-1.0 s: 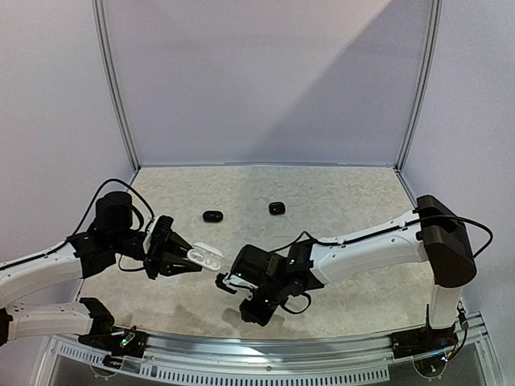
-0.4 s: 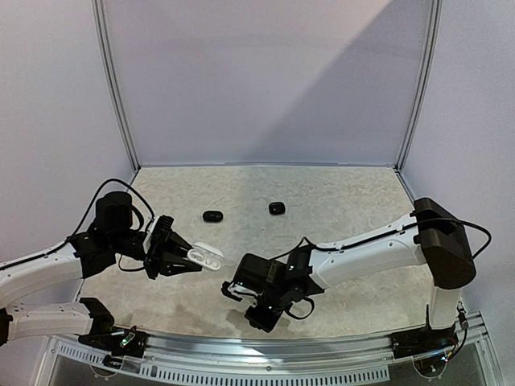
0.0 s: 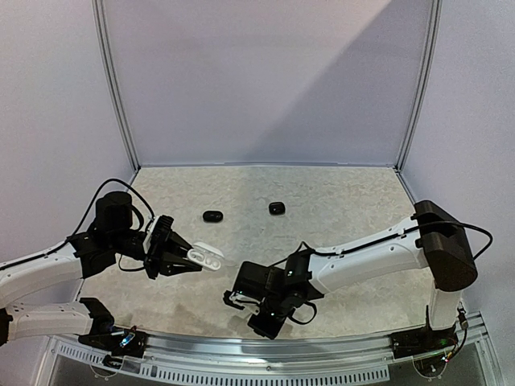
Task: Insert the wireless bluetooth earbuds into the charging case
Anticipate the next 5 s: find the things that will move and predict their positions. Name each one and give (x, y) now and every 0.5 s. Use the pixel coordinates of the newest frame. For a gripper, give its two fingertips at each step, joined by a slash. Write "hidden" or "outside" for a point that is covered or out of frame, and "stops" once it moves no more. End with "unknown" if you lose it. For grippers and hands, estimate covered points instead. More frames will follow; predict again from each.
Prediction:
white charging case: (206, 257) (206, 257) (206, 256) (205, 256) (205, 256) (205, 256) (205, 254) (205, 251) (205, 247) stops
white earbud: hidden hidden hidden (258, 322) (256, 323) (256, 316) (258, 284) (248, 234) (215, 239) hidden hidden
robot's left gripper: (204, 257)/(201, 267) (204, 257)/(201, 267) (204, 257)/(201, 266) (203, 256)/(200, 266) (203, 256)/(200, 266) (203, 257)/(200, 267) (203, 255)/(200, 265) (205, 250)/(202, 261) (205, 248)/(202, 258) stops
robot's right gripper: (258, 334)/(259, 332) (263, 332)/(265, 327) (260, 312)/(266, 306) (260, 317)/(266, 312) (255, 323)/(260, 318) (255, 326)/(257, 325) (260, 284)/(261, 283) (258, 231)/(258, 230) (215, 241)/(216, 239) (216, 253)/(216, 252) (214, 262)/(217, 248)

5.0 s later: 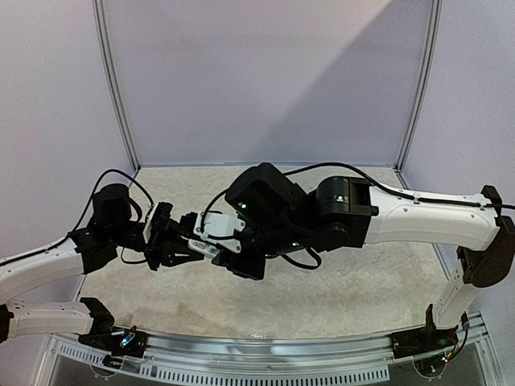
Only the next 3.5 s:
white charging case: (206, 245) (208, 242) (209, 238) (211, 231) (239, 234) (244, 239) stops
robot's left gripper: (206, 246)/(203, 256) (206, 244)/(204, 254) (207, 242)/(206, 251) (208, 232)/(210, 237) (232, 231)/(237, 231) (231, 243)/(251, 236) (175, 202)/(200, 200) (129, 229)/(156, 227)
robot's right gripper: (214, 262)/(217, 248) (228, 221)/(236, 206) (205, 231)/(215, 221) (286, 220)/(303, 216) (332, 241)/(359, 245) (334, 240)/(364, 247) (373, 205)/(400, 217) (398, 205)/(426, 217)

